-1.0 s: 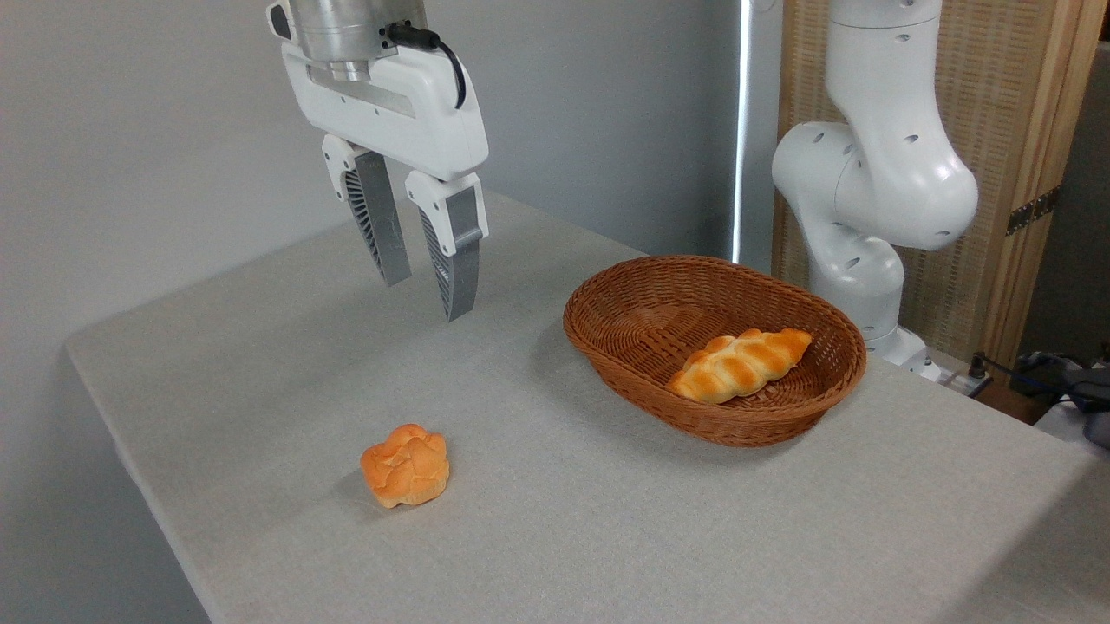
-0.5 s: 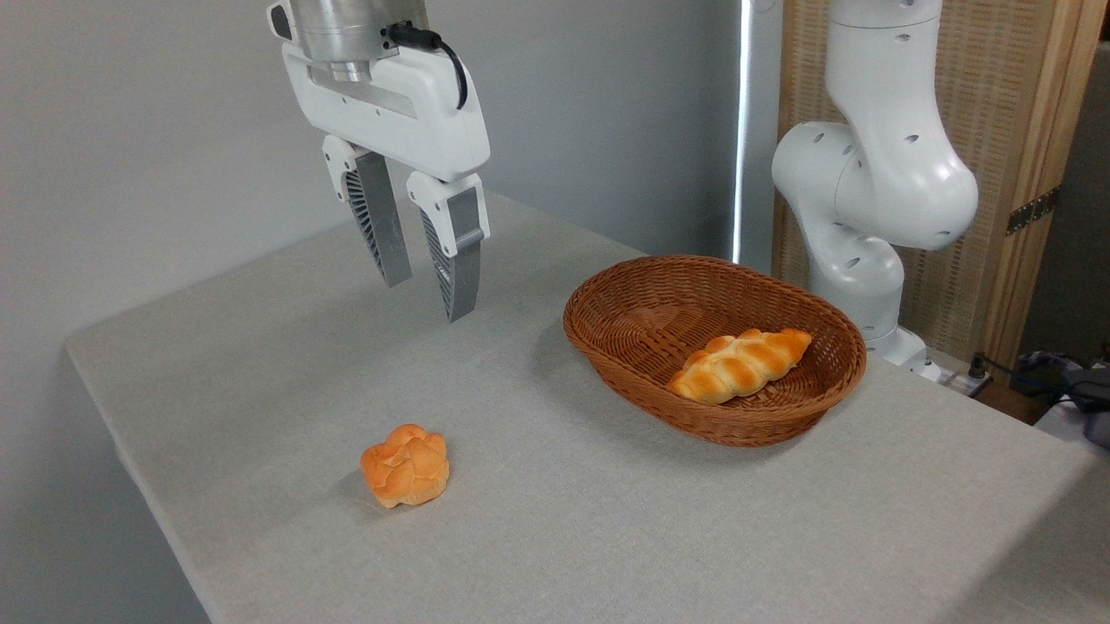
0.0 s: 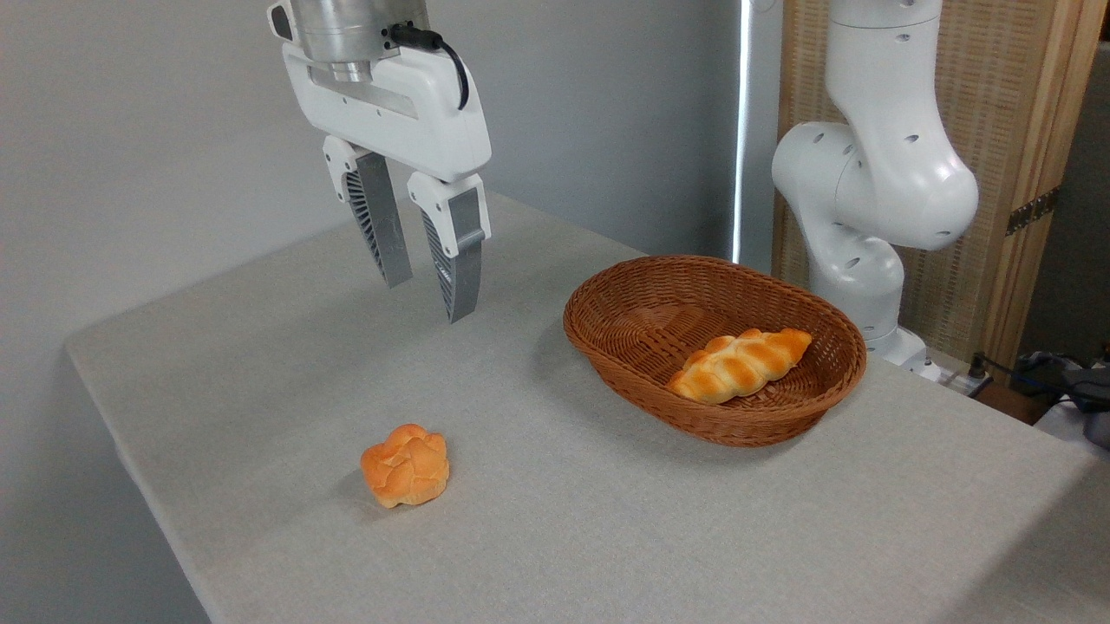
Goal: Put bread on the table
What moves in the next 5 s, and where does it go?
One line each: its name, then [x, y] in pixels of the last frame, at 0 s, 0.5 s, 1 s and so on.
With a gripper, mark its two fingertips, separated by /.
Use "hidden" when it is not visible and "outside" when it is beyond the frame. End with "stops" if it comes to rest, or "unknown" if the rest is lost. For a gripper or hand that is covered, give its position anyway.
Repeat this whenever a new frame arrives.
robot gripper: [399, 283]/[460, 317] [399, 283]/[460, 317] [412, 281]/[473, 317] [475, 274]/[534, 311] [573, 268]/[628, 306] [626, 289]/[679, 328] [679, 310]/[731, 350] [722, 330]/[772, 369] [726, 344]/[772, 379] [733, 351]/[765, 374] [728, 339]/[759, 360]

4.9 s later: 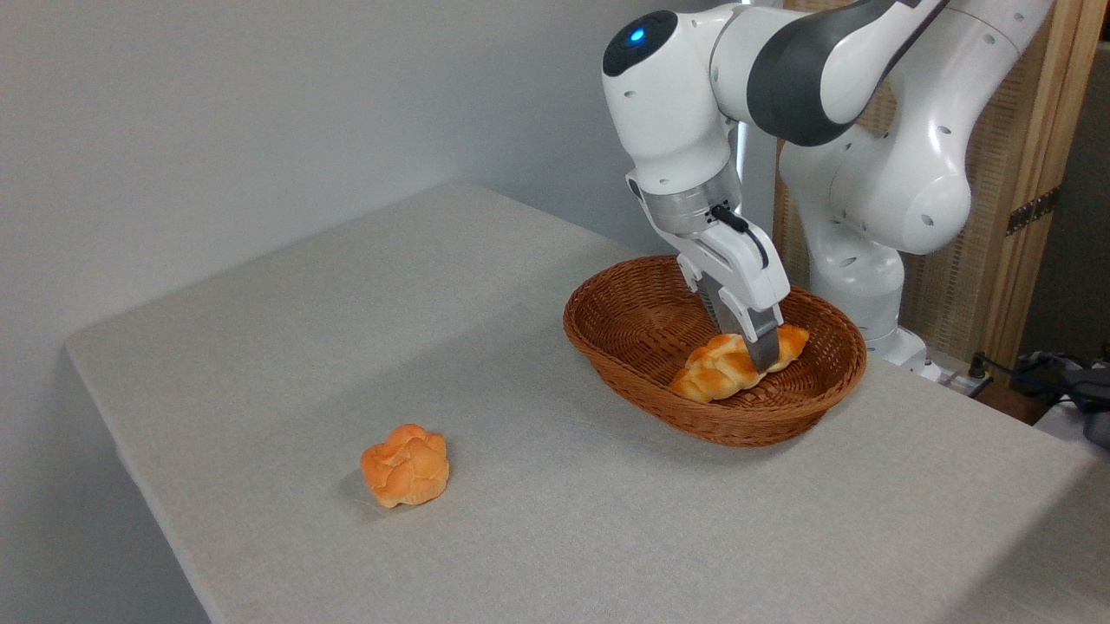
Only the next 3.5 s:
long golden croissant bread: [739, 361] [699, 322] [617, 376] [535, 430] [453, 484] [451, 499] [450, 515] [449, 527]
robot gripper: [735, 347]/[767, 367] [699, 309]/[730, 329] [620, 362]/[653, 385] [542, 415]/[575, 441] [463, 468]/[498, 497] [443, 390]/[489, 420] [423, 312]/[480, 343] [408, 250]/[474, 281]

